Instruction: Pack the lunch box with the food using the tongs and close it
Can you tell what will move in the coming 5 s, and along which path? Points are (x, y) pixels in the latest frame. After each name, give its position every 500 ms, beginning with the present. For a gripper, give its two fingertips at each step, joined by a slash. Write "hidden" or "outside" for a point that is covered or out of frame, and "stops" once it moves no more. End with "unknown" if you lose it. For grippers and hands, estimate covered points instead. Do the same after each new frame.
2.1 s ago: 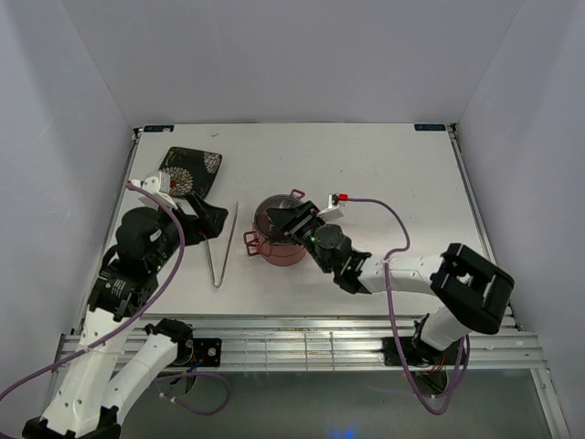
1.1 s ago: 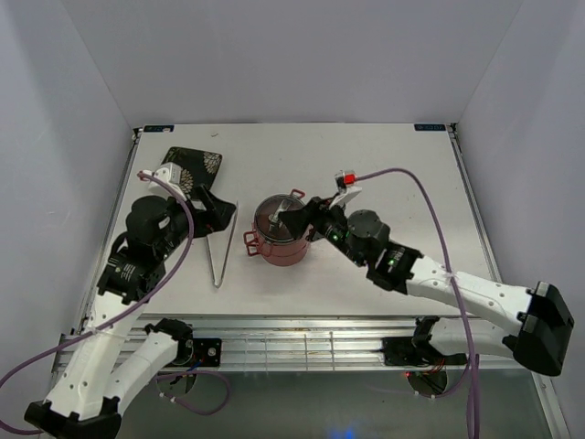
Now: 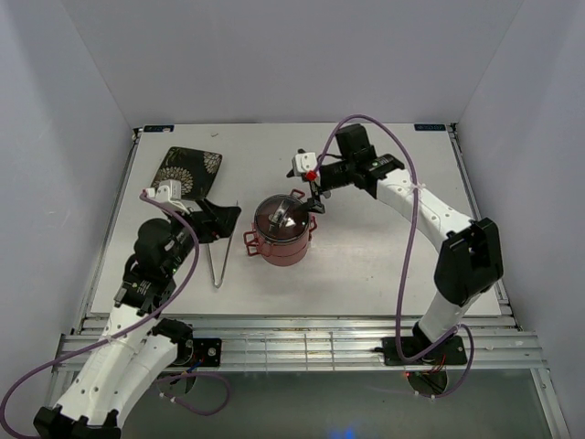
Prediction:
robot's right gripper: (291, 209)/(286, 178) (281, 225)/(271, 198) (279, 223)/(273, 210) (281, 224)/(278, 216) (280, 225)/(278, 217) (277, 222)/(278, 214) (275, 222)/(278, 214) (274, 225)/(276, 217) (278, 223)/(280, 216) stops

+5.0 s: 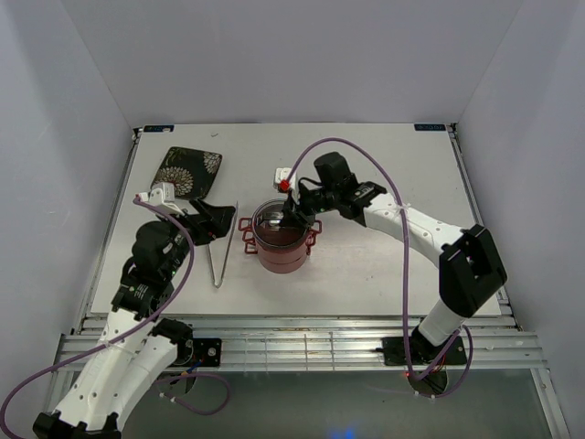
robot's left gripper: (208, 213)/(232, 206) (209, 212)/(232, 206) (209, 212)/(232, 205) (209, 211)/(232, 205) (209, 211)/(232, 205) (216, 211)/(239, 205) (226, 211)/(250, 206) (238, 206)/(263, 203) (248, 203)/(275, 202) (257, 194)/(283, 195) (271, 201)/(294, 204)
robot's right gripper: (279, 224)/(280, 216) (280, 223)/(281, 215) (281, 222)/(282, 215) (282, 223)/(284, 216) (280, 227)/(281, 220) (280, 231)/(283, 215) (282, 223)/(290, 202) (324, 242)/(338, 233) (330, 254)/(344, 247) (324, 247)/(337, 242) (321, 241)/(332, 237)

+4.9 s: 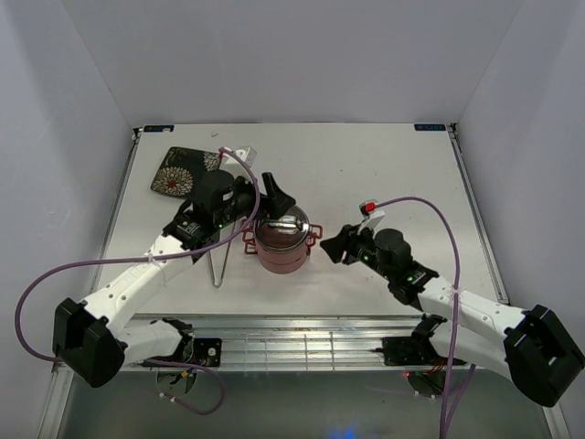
robot's left gripper: (271, 198)/(294, 200) (270, 208)/(293, 210) (270, 208)/(293, 210) (270, 208)/(293, 210) (270, 208)/(293, 210) (267, 208)/(290, 210) (266, 211)/(289, 213) (265, 210)/(288, 212) (264, 210)/(287, 212) (264, 212)/(287, 215) (262, 205)/(286, 208)
robot's right gripper: (321, 242)/(332, 238) (318, 238)/(331, 234) (311, 245)/(326, 240) (310, 244)/(326, 241) (317, 241)/(330, 239) (337, 240)/(338, 240) (306, 214)/(306, 214) (298, 216)/(298, 216) (317, 227)/(317, 227) (315, 263)/(315, 263) (316, 227)/(328, 224)

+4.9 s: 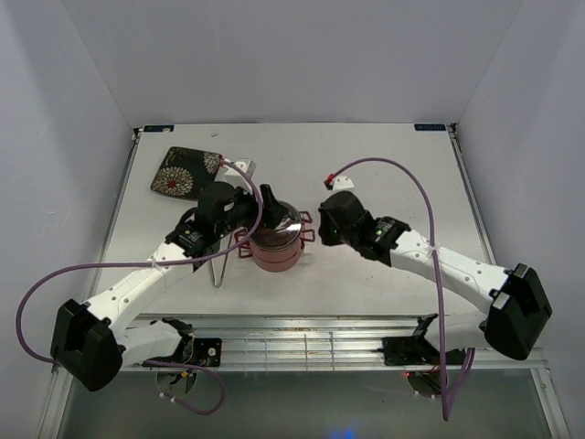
robot's left gripper: (263, 206)/(287, 209) (243, 205)/(269, 206) (243, 223)/(268, 223) (230, 230)/(254, 226) (229, 236)/(252, 230) (230, 235)/(254, 230) (231, 231)/(255, 226) (231, 231)/(255, 226) (231, 229)/(255, 224) (231, 228)/(255, 223) (234, 216)/(258, 212)
robot's right gripper: (319, 231)/(323, 231) (308, 232)/(320, 204) (286, 228)/(284, 201) (275, 238)/(277, 212) (280, 224)/(283, 215) (279, 230)/(284, 215) (279, 228)/(280, 217) (280, 226)/(280, 217) (280, 225)/(280, 217) (279, 225)/(279, 217) (280, 230)/(280, 209)

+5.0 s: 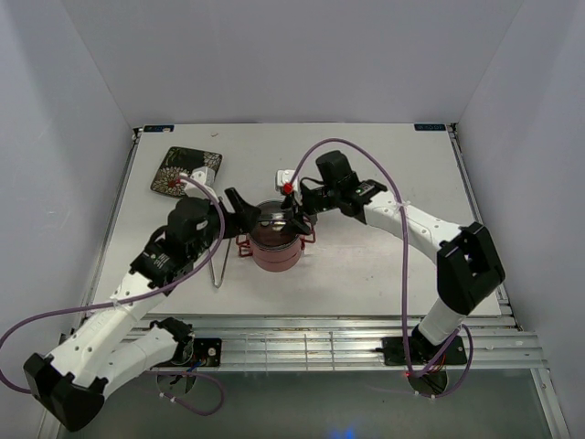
pink stacked lunch box: (275, 236) (275, 236) (275, 236) (275, 236) (274, 236) (273, 236) (269, 236) (261, 237) (257, 236) stops
round transparent lid: (274, 225) (274, 225) (274, 225) (274, 225) (274, 225) (274, 225) (269, 225) (260, 226) (256, 225) stops
robot's left gripper: (234, 213)/(259, 209) (265, 191)/(269, 191) (279, 209)/(279, 209) (279, 213)/(279, 213) (279, 214)/(279, 214) (281, 212)/(281, 212) (282, 212)/(282, 212) (283, 215)/(283, 215) (275, 209)/(286, 210) (237, 204)/(260, 203) (228, 216)/(253, 220)
robot's right gripper: (281, 230)/(281, 208) (300, 192)/(305, 184) (315, 201)/(315, 201) (318, 212)/(318, 212) (309, 227)/(309, 227) (310, 251)/(310, 251) (324, 244)/(324, 244) (296, 246)/(296, 246) (309, 240)/(309, 240) (310, 241)/(310, 241) (314, 243)/(314, 243)

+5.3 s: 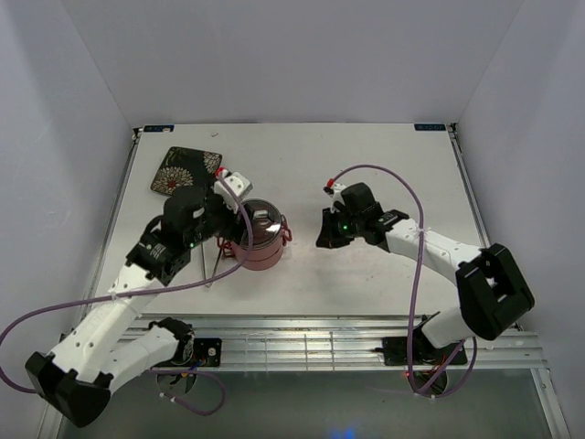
pink stacked lunch box: (256, 235) (256, 235) (256, 235) (259, 235) (268, 234) (280, 234) (286, 233) (288, 232) (290, 231) stops
round transparent lid: (254, 224) (254, 224) (254, 224) (258, 224) (268, 223) (280, 223) (286, 223) (289, 221) (291, 220) (293, 220) (295, 219)
robot's left gripper: (237, 202)/(257, 219) (249, 197)/(256, 220) (254, 211)/(258, 229) (258, 214)/(260, 223) (270, 213)/(271, 222) (286, 213)/(288, 221) (288, 213)/(291, 222) (293, 211)/(296, 219) (294, 211)/(296, 219) (297, 210)/(299, 219) (299, 210)/(301, 218)
robot's right gripper: (317, 244)/(317, 244) (315, 244)/(315, 244) (315, 246)/(315, 246) (317, 244)/(317, 244) (324, 238)/(324, 238) (336, 232)/(336, 232) (326, 228)/(326, 228) (323, 242)/(323, 242) (340, 223)/(340, 223) (321, 233)/(321, 233) (337, 219)/(337, 219)

